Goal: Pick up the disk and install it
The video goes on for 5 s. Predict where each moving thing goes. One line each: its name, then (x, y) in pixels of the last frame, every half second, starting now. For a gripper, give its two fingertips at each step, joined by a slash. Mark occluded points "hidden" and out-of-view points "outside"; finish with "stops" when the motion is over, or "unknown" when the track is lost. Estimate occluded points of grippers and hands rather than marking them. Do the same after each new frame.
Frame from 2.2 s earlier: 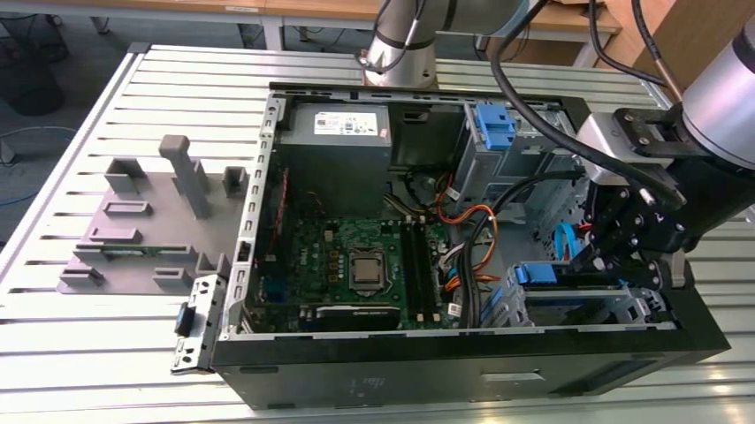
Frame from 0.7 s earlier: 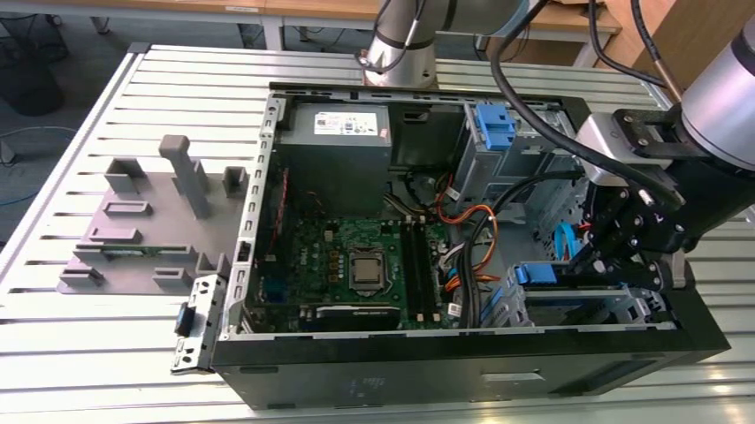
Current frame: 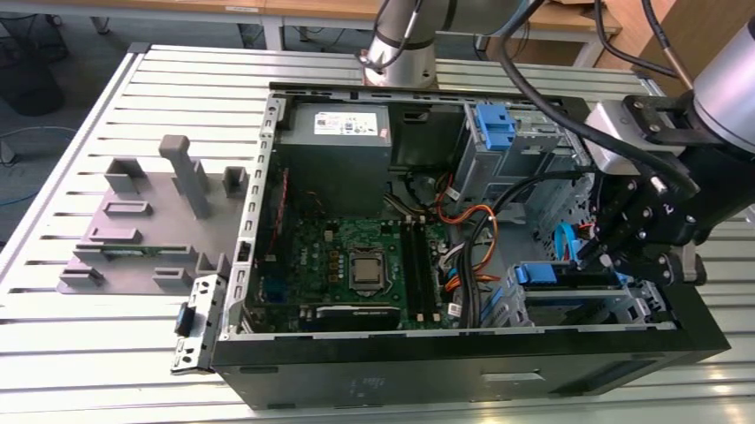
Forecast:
gripper: (587, 260)/(589, 268) (591, 256)/(594, 263) (591, 255)/(593, 262) (590, 255)/(593, 262) (590, 253)/(593, 260) (590, 253)/(593, 260) (591, 251)/(594, 258) (592, 247)/(595, 255) (588, 237)/(591, 244) (584, 227)/(587, 234) (589, 224)/(592, 231)

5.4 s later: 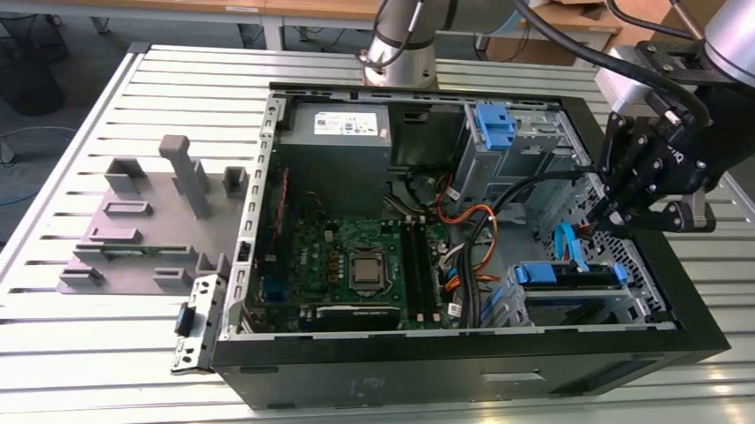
gripper: (597, 224)/(599, 230) (605, 224)/(608, 231) (607, 224)/(610, 231) (606, 221)/(611, 233) (604, 216)/(614, 239) (610, 216)/(621, 239) (617, 217)/(627, 240) (616, 222)/(626, 244) (614, 229)/(625, 251) (612, 235)/(623, 257) (606, 239)/(617, 261)

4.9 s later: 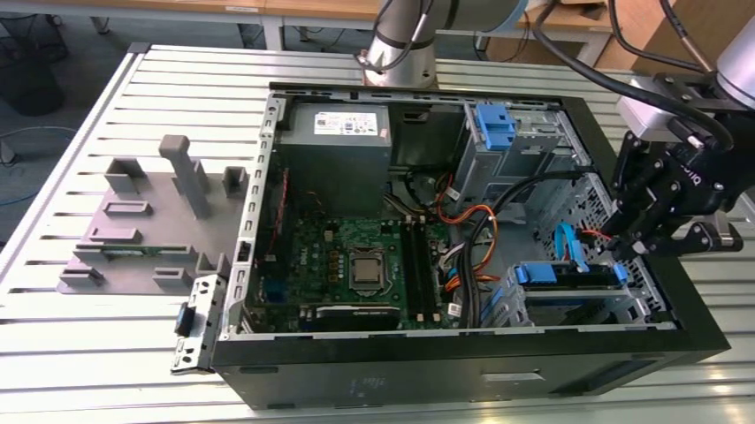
red and orange power cable with black plug: (597, 237) (594, 240) (590, 244) (590, 245) (589, 246) (589, 246) (589, 246) (588, 248) stops
gripper: (607, 238)/(618, 260) (600, 240)/(611, 263) (591, 242)/(602, 264) (591, 242)/(601, 265) (591, 242)/(601, 265) (590, 243)/(601, 265) (588, 245)/(598, 267) (587, 248)/(598, 271) (587, 250)/(597, 273) (586, 250)/(597, 273) (581, 250)/(591, 273)

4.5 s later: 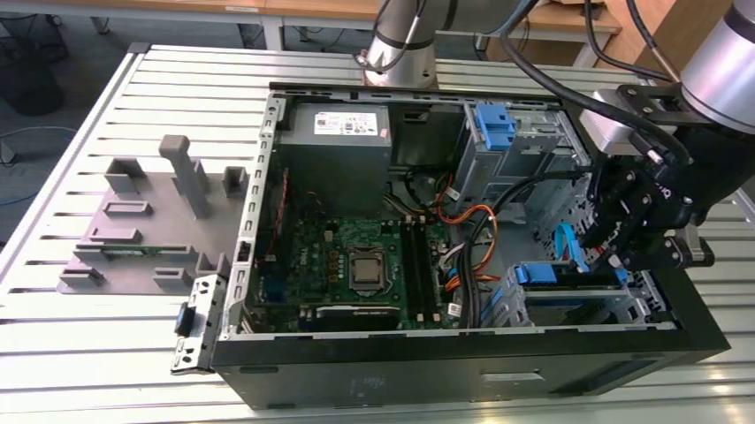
red and orange power cable with black plug: (587, 249) (583, 249) (583, 247) (585, 246) (587, 245) (593, 243) (600, 241) stops
gripper: (586, 250)/(597, 273) (581, 250)/(591, 273) (582, 248)/(592, 271) (587, 242)/(597, 266) (588, 242)/(599, 265) (596, 241)/(607, 264) (611, 241)/(623, 264) (617, 241)/(630, 265) (616, 244)/(628, 267) (615, 244)/(627, 267) (618, 250)/(624, 262)

